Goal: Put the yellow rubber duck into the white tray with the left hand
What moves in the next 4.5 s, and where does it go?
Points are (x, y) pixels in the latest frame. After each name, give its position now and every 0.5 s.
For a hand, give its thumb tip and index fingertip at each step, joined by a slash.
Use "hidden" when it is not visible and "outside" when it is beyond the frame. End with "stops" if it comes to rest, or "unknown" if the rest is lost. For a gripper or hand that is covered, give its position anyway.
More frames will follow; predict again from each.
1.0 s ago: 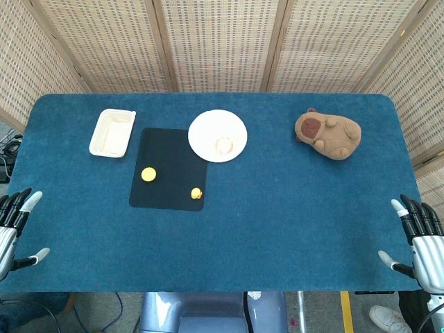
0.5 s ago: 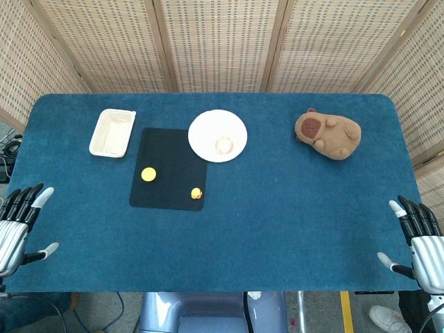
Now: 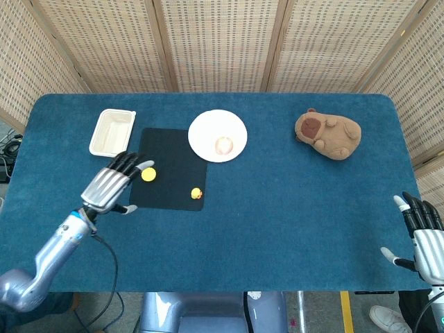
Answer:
yellow rubber duck: (196, 194) (196, 194) (196, 194) (196, 193) (188, 185) (155, 163) (146, 169) (148, 173) stops
left robot hand: (135, 207)/(153, 162) (180, 194)/(192, 175) (188, 198)/(198, 184) (192, 199)/(200, 186) (184, 191)/(191, 179) (151, 170)/(158, 157) (143, 176)/(149, 162) (146, 181)/(154, 158) (137, 176)/(144, 134) (121, 166)/(121, 117)
right robot hand: (382, 249)/(395, 197) (387, 244)/(402, 193) (392, 240)/(408, 190) (393, 239)/(410, 189) (392, 240)/(409, 190) (390, 241)/(405, 191) (387, 242)/(401, 192) stops

